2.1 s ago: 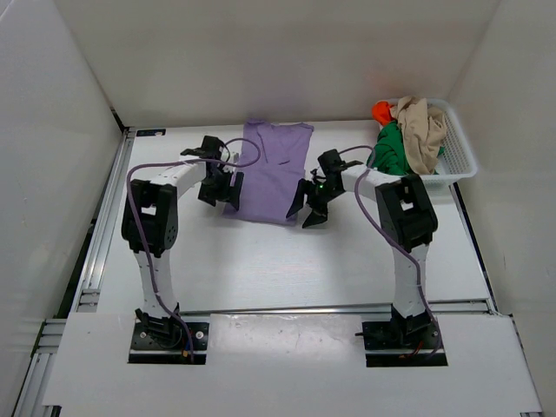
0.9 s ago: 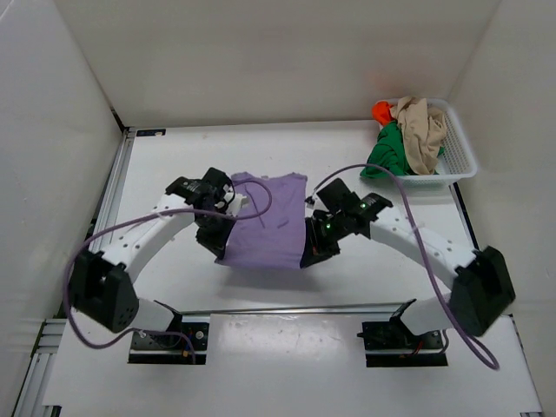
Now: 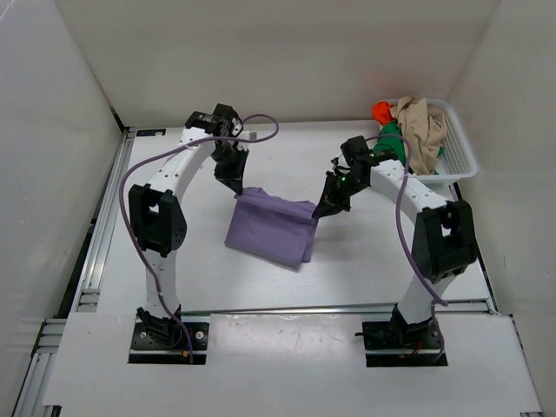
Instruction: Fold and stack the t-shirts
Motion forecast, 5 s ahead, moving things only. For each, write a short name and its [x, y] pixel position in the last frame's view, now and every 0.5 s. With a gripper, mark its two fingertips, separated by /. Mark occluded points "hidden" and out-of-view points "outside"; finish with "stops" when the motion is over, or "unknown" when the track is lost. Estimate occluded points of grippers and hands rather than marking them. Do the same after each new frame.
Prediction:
purple t-shirt: [273, 228] [274, 226] [275, 224] [275, 225] [274, 226] [271, 223] [271, 223] [268, 223] [262, 221] [257, 221] [250, 216]
robot's left gripper: [239, 192]/[240, 193] [217, 176]/[235, 177] [244, 163]/[265, 168] [250, 183]/[264, 184] [258, 189]/[259, 189] [246, 175]/[263, 177] [250, 184]/[263, 185] [257, 186]/[258, 186] [243, 180]/[244, 180] [230, 190]/[231, 190] [208, 180]/[222, 181]
robot's right gripper: [314, 217]/[314, 217] [312, 181]/[323, 190] [315, 198]/[330, 205] [311, 201]/[322, 207] [314, 205]/[315, 206] [310, 205]/[310, 205] [309, 205]/[309, 205] [309, 205]/[309, 205] [299, 201]/[299, 201] [288, 193]/[295, 197] [300, 182]/[304, 183]

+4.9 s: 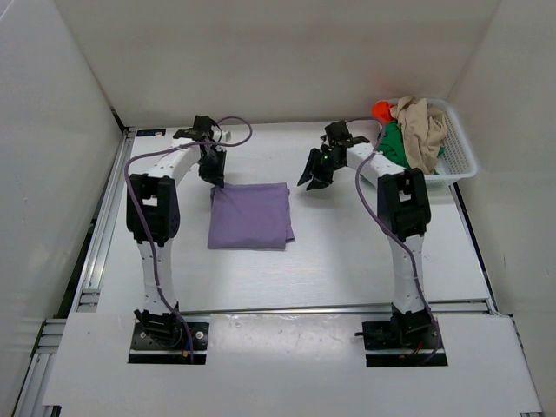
purple t-shirt: [250, 216] [248, 214] [248, 214] [247, 213] [238, 207] [190, 183] [167, 162] [158, 155] [158, 155] [152, 149] [151, 149]
tan t-shirt: [421, 133] [421, 133] [421, 133] [421, 133] [421, 133] [421, 133] [421, 133] [421, 133] [421, 133] [424, 129] [433, 99]
robot's left gripper: [219, 185]/[223, 185] [193, 177]/[214, 179] [198, 221]/[222, 221] [204, 224]/[224, 223] [207, 209]/[208, 209] [149, 183]/[150, 182] [129, 160]/[131, 160] [112, 161]/[135, 153] [129, 151]/[155, 145] [150, 149]/[175, 145] [151, 142]/[176, 138]
robot's right gripper: [297, 184]/[306, 188] [279, 197]/[279, 197] [284, 210]/[284, 210] [299, 197]/[299, 197] [311, 198]/[311, 198] [327, 184]/[327, 185] [329, 186]/[330, 186] [378, 135]/[398, 146] [411, 139]/[424, 152] [431, 133]/[432, 133] [461, 84]/[463, 86]

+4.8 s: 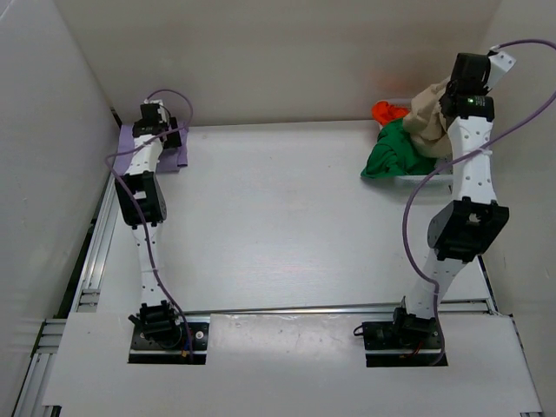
tan t-shirt: [432, 119] [414, 89] [305, 193] [270, 226] [267, 227] [263, 230] [255, 234] [248, 238] [245, 245] [245, 251] [249, 247]
robot's left gripper: [151, 147]/[175, 143] [121, 125]/[155, 119] [119, 207]/[154, 200] [131, 229]/[164, 222] [127, 241]/[159, 232] [136, 237]/[167, 229] [200, 221]/[227, 226] [247, 202]/[270, 209] [252, 222]/[274, 227] [271, 226]/[292, 241] [273, 248]/[276, 251]
robot's right gripper: [458, 100]/[460, 101] [418, 37]/[421, 38] [297, 171]/[318, 178] [271, 224]/[294, 217] [252, 244]/[255, 242] [230, 201]/[230, 201] [288, 225]/[296, 227] [300, 228]/[316, 229] [303, 244]/[308, 243] [313, 243]/[313, 243] [326, 248]/[326, 248]

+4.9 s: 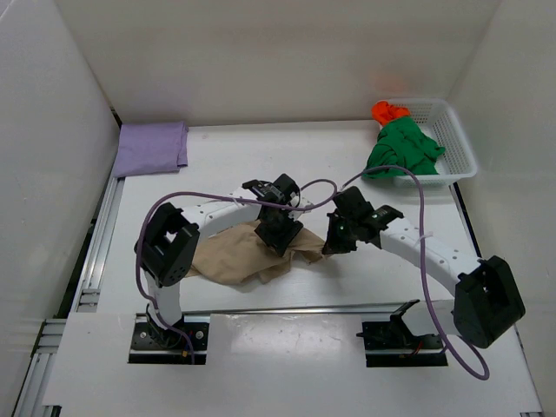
tan t-shirt: [248, 253] [255, 225] [271, 197] [281, 214] [282, 222] [281, 222] [281, 222] [275, 211] [299, 188] [295, 200] [284, 220]
robot's left gripper: [270, 245]/[283, 255] [244, 206]/[245, 206] [173, 173]/[175, 174] [161, 274]/[192, 277] [184, 240]/[210, 246] [193, 247]/[201, 250] [201, 247]/[208, 250] [189, 234]/[190, 235] [103, 131]/[105, 131] [108, 119]/[110, 119] [179, 143]/[181, 143]
robot's right gripper: [324, 250]/[324, 250] [344, 211]/[344, 211] [373, 183]/[373, 183] [353, 287]/[353, 287] [357, 275]/[357, 275] [358, 274]/[358, 274] [359, 273]/[359, 273] [371, 238]/[371, 238] [476, 155]/[476, 155] [505, 127]/[505, 127] [379, 131]/[379, 131]

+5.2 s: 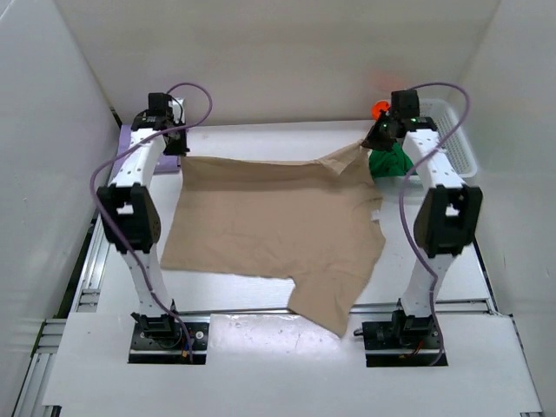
robot's left gripper: [182, 154]/[184, 154] [178, 162]/[179, 162] [173, 171]/[174, 170] [174, 184]/[177, 184] [158, 188]/[181, 186] [180, 163]/[207, 165] [266, 167]/[289, 178] [297, 191]/[312, 202] [305, 192]/[319, 201] [313, 197]/[329, 210] [313, 196]/[322, 203]
robot's right gripper: [365, 143]/[365, 143] [354, 167]/[354, 167] [349, 198]/[349, 198] [348, 210]/[348, 210] [353, 208]/[357, 212] [338, 215]/[346, 219] [335, 187]/[335, 187] [328, 182]/[328, 182] [326, 175]/[326, 175] stops

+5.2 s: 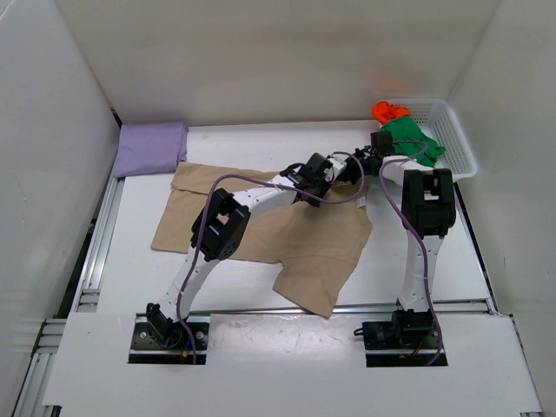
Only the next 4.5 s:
robot's left gripper: [316, 198]/[320, 200] [311, 197]/[312, 197] [300, 206]/[300, 206] [298, 216]/[301, 218] [296, 215]/[297, 216] [271, 188]/[276, 191] [186, 177]/[193, 177] [176, 187]/[186, 187] [172, 201]/[192, 200] [261, 175]/[278, 183]
robot's right gripper: [325, 174]/[325, 174] [329, 182]/[329, 182] [340, 217]/[340, 217] [346, 225]/[346, 225] [344, 217]/[346, 221] [370, 215]/[372, 216] [341, 197]/[341, 197] [346, 175]/[346, 175] [344, 176]/[348, 177] [348, 199]/[358, 202]

